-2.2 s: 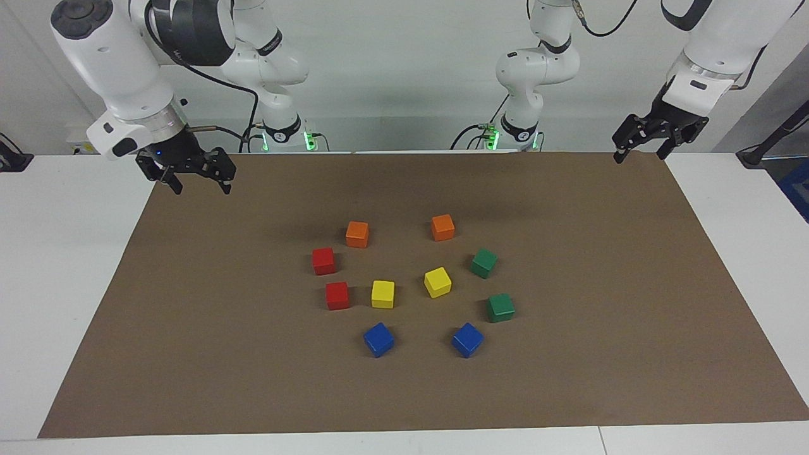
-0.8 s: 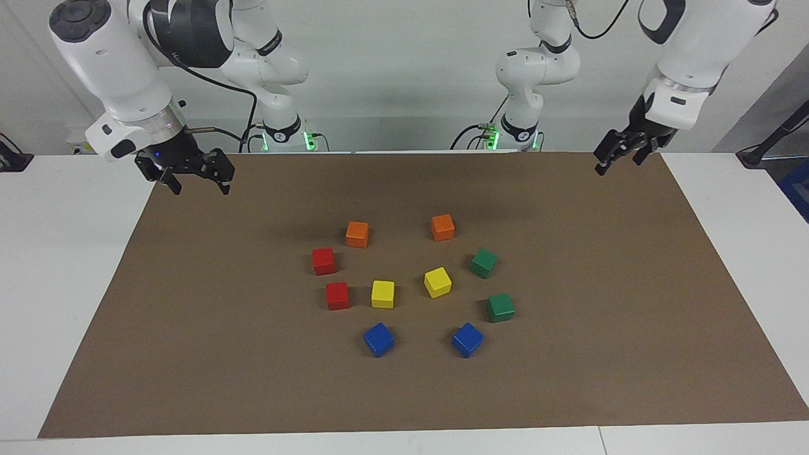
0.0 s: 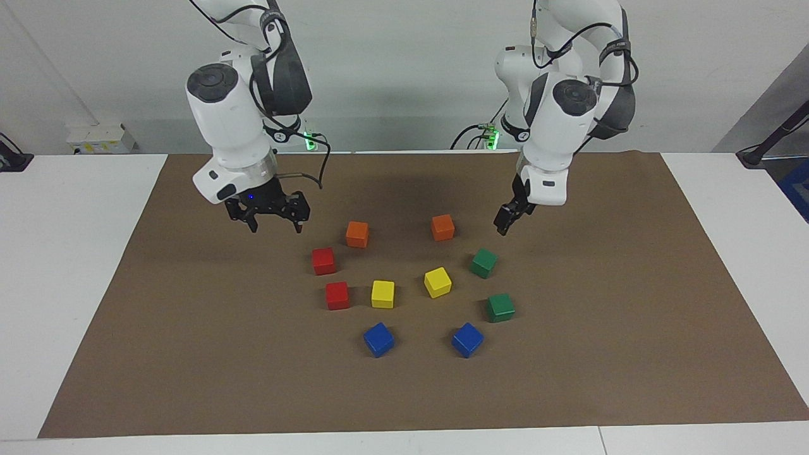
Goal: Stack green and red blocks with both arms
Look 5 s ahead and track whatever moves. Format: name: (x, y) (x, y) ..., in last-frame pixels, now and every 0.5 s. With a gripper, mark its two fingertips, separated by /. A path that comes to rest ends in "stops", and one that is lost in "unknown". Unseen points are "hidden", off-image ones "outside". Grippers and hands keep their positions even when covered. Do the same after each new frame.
red cube: (324, 260) (324, 260) (324, 260) (324, 260) (324, 260) (324, 260) (321, 262) (253, 271) (205, 279) (212, 283) (218, 285)
green cube: (484, 263) (484, 263) (484, 263) (484, 263) (484, 263) (484, 263) (509, 257) (587, 248) (638, 248) (634, 258) (633, 259)
robot's left gripper: (503, 234)/(526, 215) (493, 260)/(511, 236) (474, 269)/(492, 246) (475, 271)/(492, 248) (475, 272)/(491, 250) (475, 270)/(485, 255) (488, 265)/(499, 253) (600, 246)/(617, 239) (630, 246)/(647, 242) (624, 256)/(642, 254) (624, 258)/(642, 256)
robot's right gripper: (259, 231)/(300, 232) (292, 259)/(330, 259) (298, 260)/(335, 260) (302, 258)/(338, 255) (302, 257)/(337, 252) (304, 262)/(338, 258) (312, 265)/(333, 263) (252, 273)/(275, 271) (193, 282)/(216, 280) (203, 286)/(224, 284) (208, 286)/(230, 284)

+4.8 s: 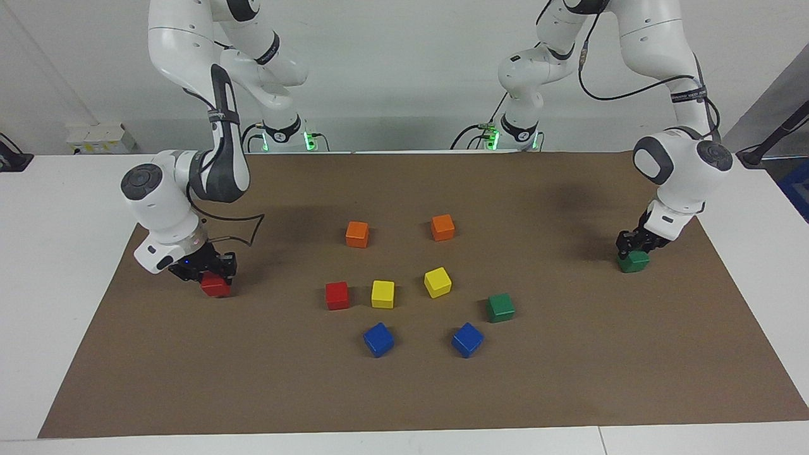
green cube: (501, 307) (501, 307) (501, 307) (501, 307) (501, 307) (501, 307) (501, 307) (501, 307) (512, 303) (587, 275) (647, 248)
robot's left gripper: (624, 258)/(642, 255) (622, 258)/(643, 256) (630, 251)/(663, 249) (572, 262)/(607, 257) (513, 281)/(549, 279) (492, 306)/(527, 304) (488, 311)/(524, 310) (486, 314)/(519, 312) (494, 311)/(514, 309) (575, 282)/(596, 279) (640, 248)/(660, 248)
robot's right gripper: (207, 285)/(228, 283) (210, 287)/(232, 285) (212, 288)/(233, 286) (206, 287)/(237, 284) (185, 255)/(227, 252) (268, 258)/(310, 256) (294, 278)/(333, 276) (309, 288)/(340, 285) (319, 292)/(350, 289) stops

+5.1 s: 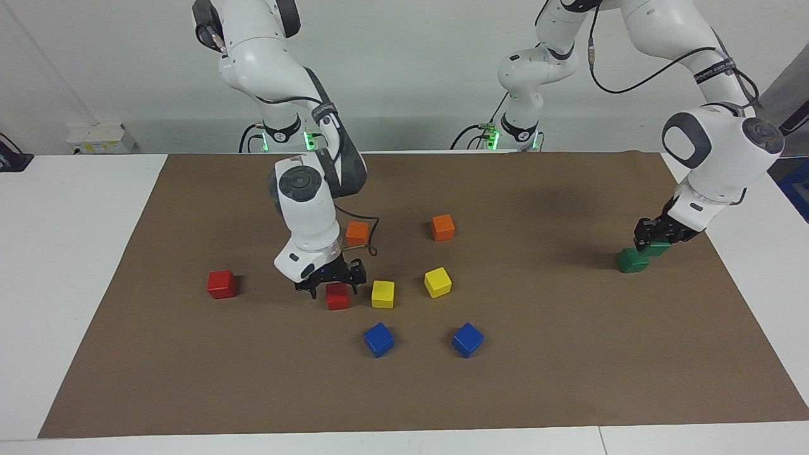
red cube: (338, 296) (338, 296) (338, 296) (326, 294) (264, 283) (196, 288) (203, 281) (212, 277) stops
robot's left gripper: (641, 248)/(662, 248) (638, 249)/(658, 248) (635, 252)/(654, 250) (634, 255)/(653, 254) (633, 256)/(653, 255) (625, 253)/(657, 251) (652, 230)/(689, 229) (658, 194)/(697, 193) (645, 176)/(686, 175) (631, 169)/(673, 167) (628, 170)/(669, 166)
robot's right gripper: (316, 296)/(353, 292) (319, 302)/(355, 298) (321, 305)/(355, 302) (325, 305)/(347, 303) (253, 290)/(279, 288) (182, 296)/(207, 294) (195, 289)/(218, 287) (203, 285)/(225, 283) stops

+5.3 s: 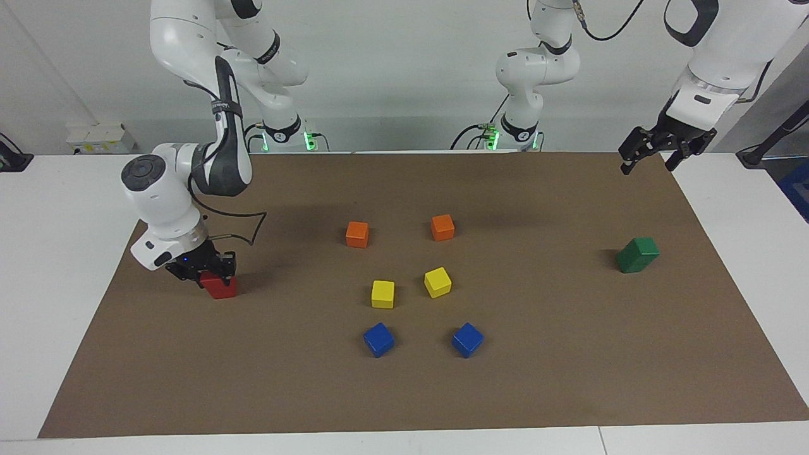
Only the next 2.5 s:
robot's right gripper: (204, 286)/(226, 284) (203, 286)/(227, 284) (194, 284)/(232, 281) (182, 245)/(225, 241) (174, 175)/(221, 172) (170, 168)/(216, 166)

